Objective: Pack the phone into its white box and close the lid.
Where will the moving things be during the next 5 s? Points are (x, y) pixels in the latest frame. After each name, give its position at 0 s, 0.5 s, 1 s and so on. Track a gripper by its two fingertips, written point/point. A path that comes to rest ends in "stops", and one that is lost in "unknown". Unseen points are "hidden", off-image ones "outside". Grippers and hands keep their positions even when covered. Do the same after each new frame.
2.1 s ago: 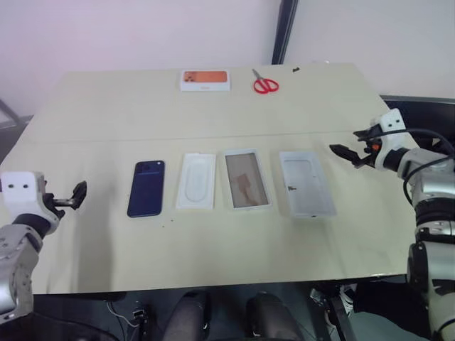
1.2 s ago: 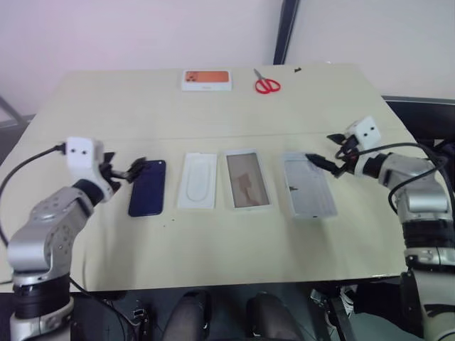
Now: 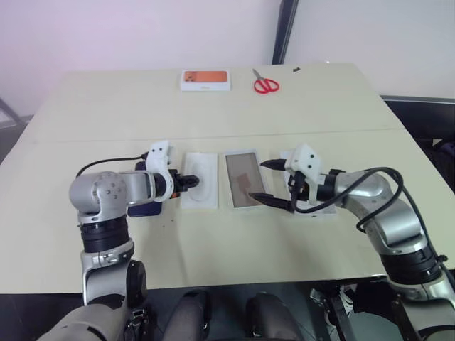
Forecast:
white insert tray: (200, 180) (194, 177) (208, 175) (225, 174) (240, 175) (246, 178) stops
left gripper: (199, 180)/(193, 184) (184, 180)/(182, 184) (198, 172)/(197, 177) (219, 168)/(216, 173) (229, 163)/(223, 167) (198, 153)/(179, 152) (187, 177)/(167, 164) (189, 209)/(173, 187) (185, 203)/(168, 183) (164, 187)/(144, 173) (151, 186)/(136, 185)
right gripper: (249, 195)/(259, 164) (247, 197)/(259, 167) (250, 195)/(263, 165) (254, 192)/(267, 163) (257, 187)/(268, 161) (254, 171)/(258, 165) (245, 166)/(248, 164) (237, 166)/(239, 163) (237, 170)/(239, 167) (222, 179)/(224, 176) (184, 194)/(186, 190)

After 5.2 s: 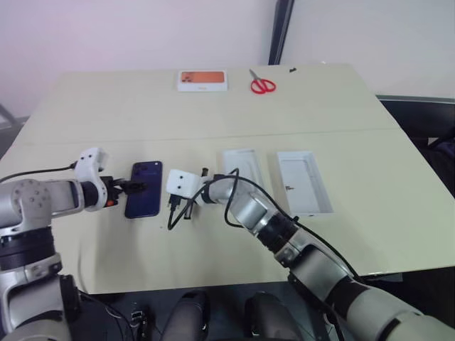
dark blue phone: (144, 189) (151, 186) (156, 183) (157, 184) (160, 180) (203, 168) (235, 163) (240, 172) (247, 177) (248, 178) (252, 184)
left gripper: (146, 186)/(132, 189) (160, 183)/(149, 187) (166, 181)/(158, 186) (163, 181)/(157, 186) (160, 181)/(157, 186) (202, 169)/(199, 174) (234, 164)/(231, 168) (241, 169)/(236, 174) (244, 172)/(238, 177) (222, 172)/(216, 171) (219, 183)/(213, 177)
right gripper: (169, 200)/(171, 196) (168, 200)/(169, 196) (169, 200)/(171, 196) (173, 198)/(175, 194) (191, 188)/(193, 185) (233, 163)/(235, 161) (267, 160)/(269, 157) (277, 180)/(278, 178) (276, 179)/(277, 177) (274, 174)/(276, 172) (276, 182)/(277, 179)

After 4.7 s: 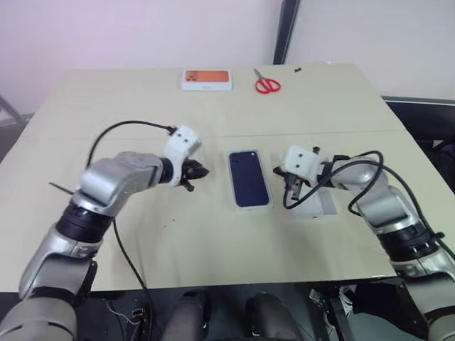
dark blue phone: (248, 178) (254, 189) (260, 199) (266, 204) stops
white box base: (247, 180) (254, 190) (260, 200) (266, 205) stops
white box lid with blue phone picture: (306, 184) (307, 184) (309, 184) (311, 184) (311, 183) (311, 183) (311, 183) (314, 183) (311, 177) (261, 145) (234, 197)
left gripper: (209, 171)/(203, 167) (225, 190)/(220, 183) (241, 210)/(237, 200) (247, 217)/(243, 206) (245, 212)/(239, 202) (244, 208)/(239, 198) (243, 181)/(237, 171) (217, 198)/(214, 186) (219, 207)/(216, 195) (199, 185)/(195, 175) (206, 188)/(202, 176)
right gripper: (273, 171)/(274, 168) (278, 190)/(279, 186) (284, 208)/(284, 205) (291, 215)/(290, 211) (287, 217)/(287, 213) (287, 214)/(288, 207) (287, 200)/(294, 175) (285, 198)/(294, 198) (293, 188)/(297, 190) (252, 156)/(258, 160) (222, 196)/(229, 200)

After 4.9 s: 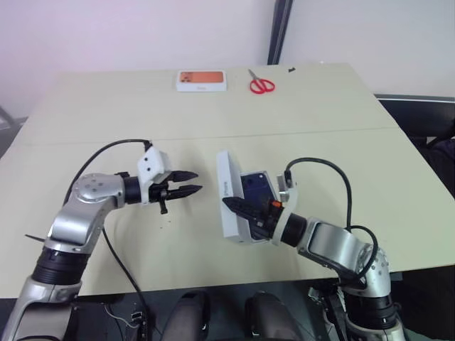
white box lid with blue phone picture: (235, 198) (232, 194) (261, 193) (281, 195) (281, 197) (270, 202) (264, 203) (265, 203) (267, 205) stops
left gripper: (203, 187)/(198, 175) (219, 193)/(216, 180) (252, 191)/(250, 178) (255, 196)/(252, 183) (235, 201)/(232, 188) (228, 207)/(226, 195) (231, 210)/(230, 198) (243, 220)/(241, 207) (246, 222)/(244, 213) (245, 218)/(245, 215) (244, 218)/(244, 216)
right gripper: (222, 200)/(228, 203) (225, 183)/(231, 190) (267, 158)/(272, 162) (300, 167)/(304, 165) (302, 186)/(303, 182) (291, 197)/(292, 194) (287, 205)/(289, 203) (290, 211)/(292, 209) (291, 217)/(293, 215) (291, 219)/(293, 217) (291, 225)/(293, 222)

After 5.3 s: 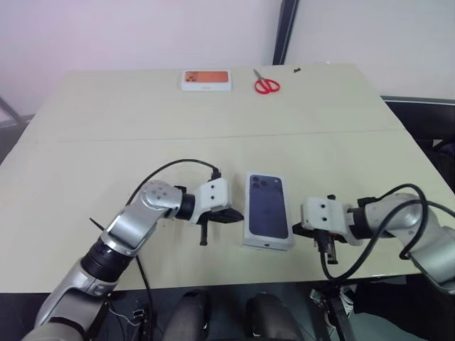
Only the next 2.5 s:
left gripper: (244, 219)/(243, 217) (244, 224)/(243, 222) (240, 222)/(240, 220) (244, 207)/(243, 205) (242, 189)/(241, 187) (212, 151)/(211, 148)
right gripper: (291, 229)/(292, 227) (291, 235)/(293, 233) (293, 236)/(295, 234) (292, 236)/(293, 234) (285, 229)/(286, 227) (291, 182)/(292, 180)

